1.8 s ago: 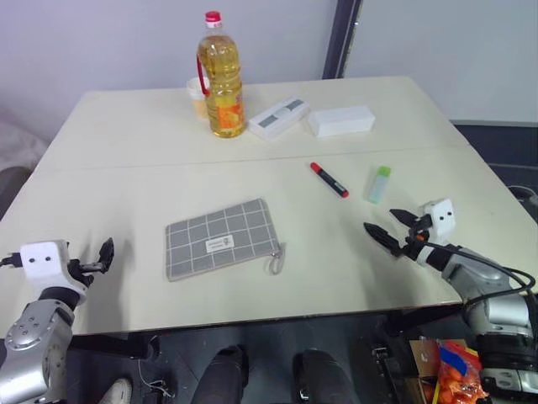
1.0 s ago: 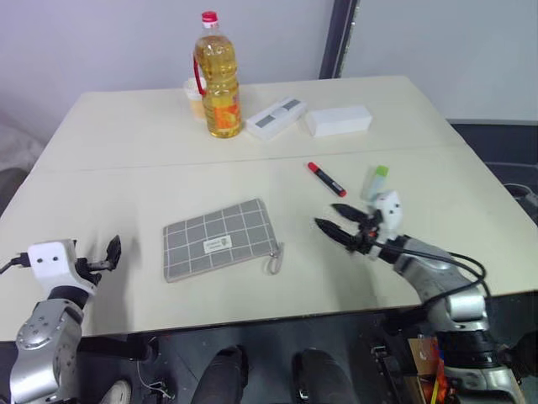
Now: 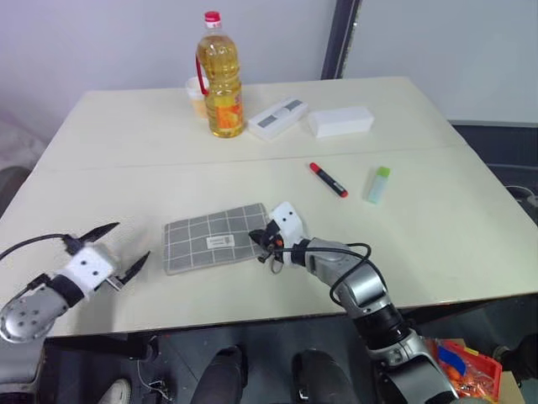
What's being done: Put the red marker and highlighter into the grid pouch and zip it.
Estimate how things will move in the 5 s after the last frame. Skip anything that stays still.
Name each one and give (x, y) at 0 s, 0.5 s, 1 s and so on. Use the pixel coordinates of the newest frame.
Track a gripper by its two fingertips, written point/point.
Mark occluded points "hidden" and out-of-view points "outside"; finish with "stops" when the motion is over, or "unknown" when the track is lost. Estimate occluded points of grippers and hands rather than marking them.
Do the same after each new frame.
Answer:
gray grid pouch: (216, 239) (216, 238) (216, 238) (226, 227) (238, 199) (240, 194) (244, 195) (240, 197) (239, 196) (243, 194) (244, 180)
left gripper: (119, 222)/(150, 251) (187, 226)/(182, 275) (197, 244)/(190, 270) (207, 243)/(201, 256) (217, 215)/(218, 223) (222, 209)/(224, 216) (226, 203)/(228, 209) (229, 191)/(233, 196) (229, 189)/(234, 193) (228, 193)/(232, 197) (219, 194)/(224, 196)
right gripper: (250, 237)/(248, 233) (249, 234)/(247, 231) (249, 234)/(248, 231) (264, 216)/(264, 213) (277, 201)/(296, 186) (279, 195)/(288, 188) (260, 202)/(263, 199) (227, 216)/(230, 213) (222, 217)/(225, 214) (238, 210)/(240, 207) (256, 199)/(261, 194)

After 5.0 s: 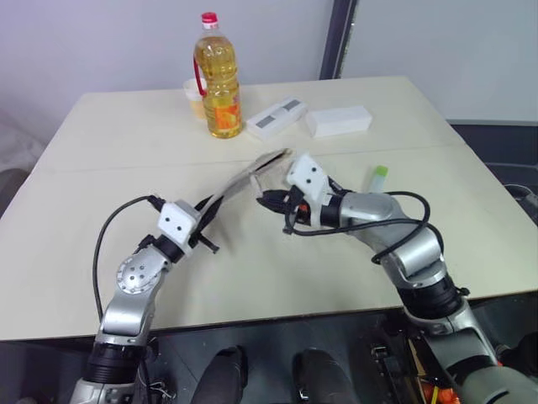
gray grid pouch: (244, 180) (248, 178) (250, 180) (253, 187) (255, 195) (248, 175) (248, 173) (249, 174) (251, 175) (249, 174) (241, 181)
right gripper: (256, 199)/(261, 194) (252, 192)/(269, 182) (244, 193)/(261, 183) (231, 203)/(238, 198) (225, 210)/(228, 206) (250, 194)/(266, 184) (258, 180)/(261, 178) (245, 194)/(250, 188) (231, 208)/(240, 198) (233, 215)/(250, 196) (277, 201)/(288, 189)

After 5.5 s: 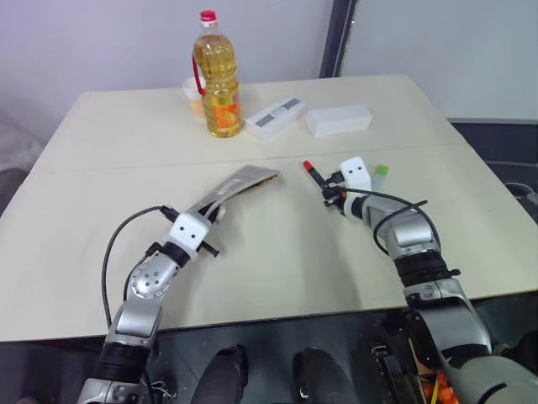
gray grid pouch: (234, 188) (237, 185) (240, 185) (252, 198) (260, 202) (260, 196) (260, 191) (259, 188) (255, 186) (266, 201) (275, 198)
red and black marker: (320, 180) (312, 181) (301, 184) (290, 203) (273, 204) (267, 195) (270, 190) (269, 187) (265, 185) hidden (288, 189)
green highlighter: (377, 183) (377, 183) (377, 183) (377, 183) (377, 183) (377, 183) (369, 173) (346, 174) (315, 188) (296, 204) (285, 200)
left gripper: (216, 201)/(221, 205) (215, 198)/(220, 202) (217, 200)/(223, 204) (233, 212)/(238, 217) (238, 211)/(242, 216) (236, 205)/(240, 210) (234, 202)/(239, 207) (232, 199)/(237, 204) (231, 198)/(236, 202) (245, 210)/(250, 215) (247, 205)/(252, 210)
right gripper: (320, 187)/(327, 181) (319, 192)/(324, 184) (312, 197)/(317, 188) (302, 208)/(305, 199) (299, 210)/(309, 185) (338, 195)/(359, 178) (363, 181)/(379, 175) (347, 186)/(356, 177) (321, 201)/(329, 188) (308, 211)/(310, 198) (296, 201)/(305, 167)

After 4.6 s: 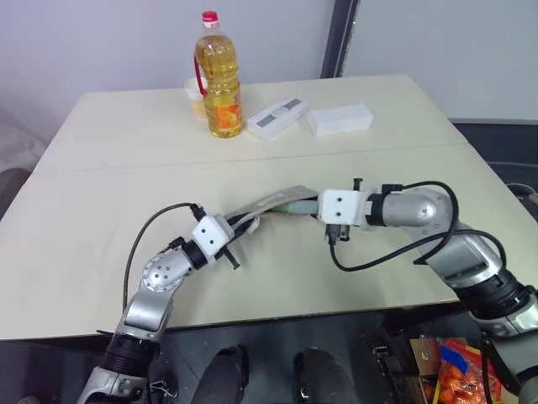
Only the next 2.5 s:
gray grid pouch: (269, 205) (276, 196) (292, 172) (295, 168) (287, 172) (273, 179)
red and black marker: hidden (288, 189) (301, 164) (303, 161) (298, 162) hidden
green highlighter: (293, 207) (283, 198) (297, 171) (300, 166) (296, 167) hidden
left gripper: (250, 213)/(254, 219) (247, 202)/(252, 208) (256, 182)/(263, 186) (259, 178)/(266, 182) (255, 179)/(263, 182) (244, 188)/(250, 191)
right gripper: (305, 213)/(305, 199) (293, 198)/(305, 159) (274, 204)/(294, 174) (267, 187)/(274, 179) (293, 175)/(296, 172) (346, 151)/(348, 147)

